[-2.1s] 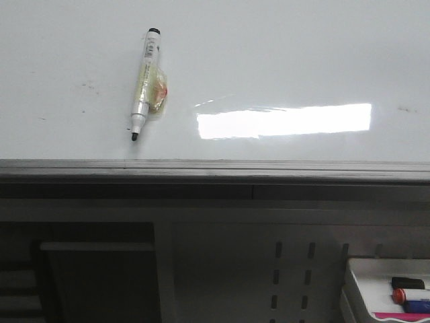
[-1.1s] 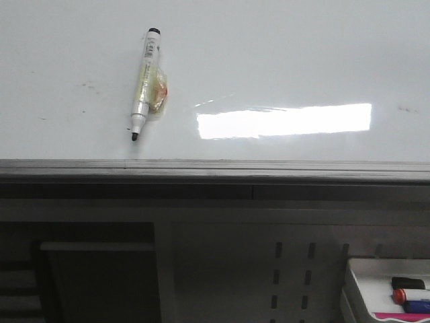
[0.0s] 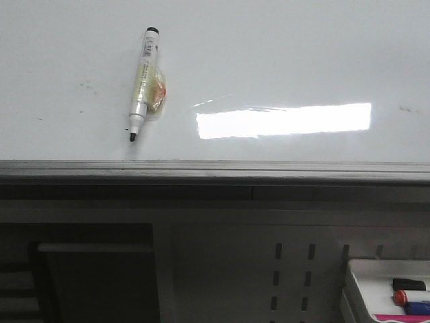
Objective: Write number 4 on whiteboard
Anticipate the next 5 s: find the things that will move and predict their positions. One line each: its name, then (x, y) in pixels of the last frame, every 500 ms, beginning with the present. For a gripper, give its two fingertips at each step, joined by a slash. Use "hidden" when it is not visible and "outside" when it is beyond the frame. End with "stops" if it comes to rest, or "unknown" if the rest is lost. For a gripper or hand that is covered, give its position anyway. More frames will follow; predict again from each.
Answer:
white marker with taped magnet: (147, 84) (147, 84) (147, 83) (147, 83) (146, 82) (141, 19) (179, 0) (187, 1) (204, 8) (227, 22) (264, 19)
left gripper: outside outside outside outside (146, 120)/(132, 102) (181, 26)/(159, 17) (188, 26)/(165, 10) (188, 36)/(165, 17) (193, 52)/(167, 30) (197, 48)/(169, 28) outside
right gripper: outside outside outside outside outside outside outside outside (205, 7)/(218, 1) (221, 22)/(227, 5) (260, 20)/(265, 7)

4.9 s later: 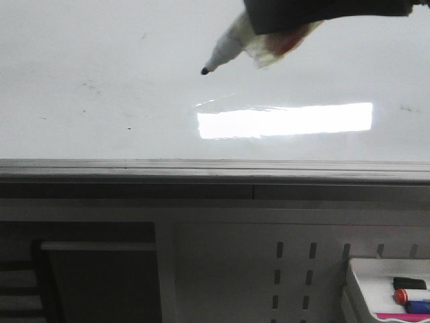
white marker with taped magnet: (263, 27) (263, 14) (257, 33) (263, 27) (241, 48) (212, 79) (296, 51) (361, 50) (277, 5) (281, 50) (279, 87)
right gripper: (259, 28)/(262, 10) (258, 15)/(268, 11) (248, 38)/(260, 30) (254, 30)/(265, 23) (230, 51)/(241, 43) (195, 83)/(208, 74) (281, 57)/(292, 42) (348, 54)/(359, 39) (271, 4)/(282, 0) (269, 51)/(280, 40) (262, 93)/(274, 77)

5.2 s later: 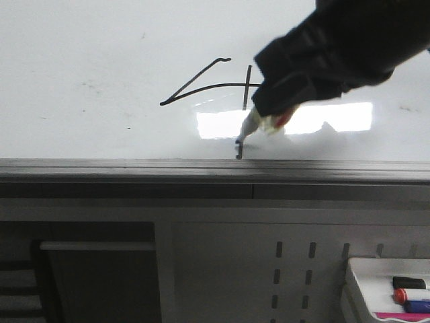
white marker with taped magnet: (277, 101) (220, 11) (161, 15) (146, 16) (150, 36) (149, 45) (142, 40) (136, 42) (129, 47) (122, 51) (129, 55)
left gripper: outside outside outside (104, 85)/(114, 43) (127, 87)/(111, 52) (125, 97)/(105, 59) (125, 96)/(106, 62) (125, 94)/(106, 69) (125, 92)/(105, 78) (125, 90)/(104, 87) (135, 95)/(113, 96)
right gripper: (258, 108)/(270, 91) outside (171, 24)/(178, 3) outside (149, 44)/(144, 17) (146, 49)/(142, 21) (128, 45)/(136, 16) outside outside outside outside

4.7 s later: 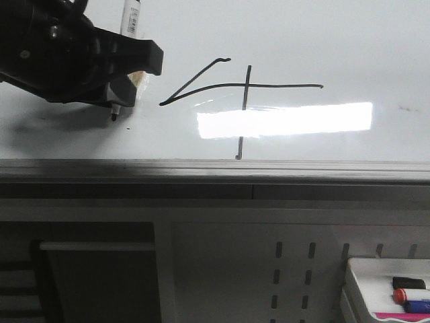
left gripper: (132, 98)/(110, 98) (136, 92)/(114, 95) (136, 93)/(114, 96) (141, 93)/(113, 97) (153, 87)/(99, 94) (133, 20)/(59, 40) outside outside outside outside outside

